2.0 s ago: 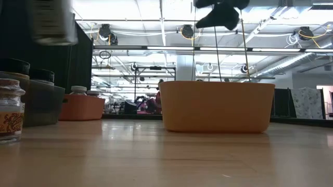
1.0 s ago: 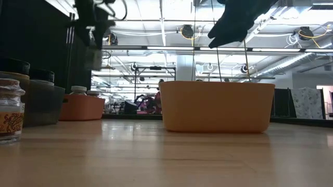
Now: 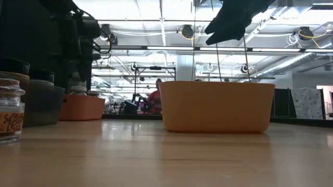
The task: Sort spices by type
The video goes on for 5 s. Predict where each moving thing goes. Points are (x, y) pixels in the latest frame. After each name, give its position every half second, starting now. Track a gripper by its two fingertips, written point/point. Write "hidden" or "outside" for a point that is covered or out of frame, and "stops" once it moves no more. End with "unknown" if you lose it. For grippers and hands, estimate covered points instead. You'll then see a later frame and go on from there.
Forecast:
robot's left gripper: (72, 80)/(82, 81) (70, 94)/(80, 94) (70, 96)/(81, 97) (70, 93)/(82, 93) (70, 85)/(82, 85) (82, 66)/(92, 61) (118, 27)/(118, 10) (98, 23)/outside (16, 52)/outside (25, 83)/outside (25, 105)/outside
robot's right gripper: (205, 33)/(207, 43) (205, 33)/(207, 43) (203, 30)/(205, 41) (201, 27)/(204, 39) (200, 29)/(203, 41) (192, 20)/(195, 32) (192, 20)/(195, 32) (193, 23)/(196, 34) stops

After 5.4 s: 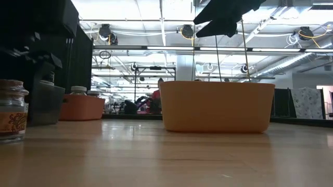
small glass spice jar with orange label: (10, 111) (65, 85) (119, 59) (173, 33) (190, 60) (204, 81) hidden hidden hidden hidden hidden
robot's left gripper: (27, 123)/outside (27, 121)/outside (129, 55)/(122, 46) (180, 36)/(180, 30) (199, 56)/(200, 54) (211, 77)/(214, 76) (203, 91)/(206, 92) (191, 98)/(191, 98) (197, 98)/(198, 98) (192, 72)/(191, 69) (167, 13)/(162, 4)
robot's right gripper: (194, 23)/(197, 35) (196, 22)/(198, 35) outside/(220, 13) (247, 31)/(251, 43) (248, 33)/(253, 43) (250, 35)/(254, 45) (250, 35)/(254, 45) (251, 37)/(255, 46) (251, 37)/(255, 46) (250, 37)/(254, 46) (233, 13)/(233, 25)

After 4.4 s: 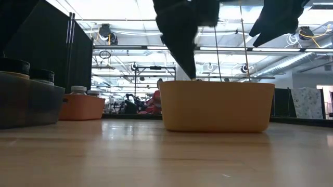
robot's left gripper: (193, 80)/(193, 78) (178, 22)/(175, 15) outside (143, 14)/(138, 9) (101, 17)/(94, 11) (84, 23)/(77, 16) (90, 42)/(83, 37) stops
robot's right gripper: (251, 37)/(255, 46) (237, 18)/(238, 29) outside outside outside/(242, 1) outside outside/(264, 9) (271, 5)/(261, 15) stops

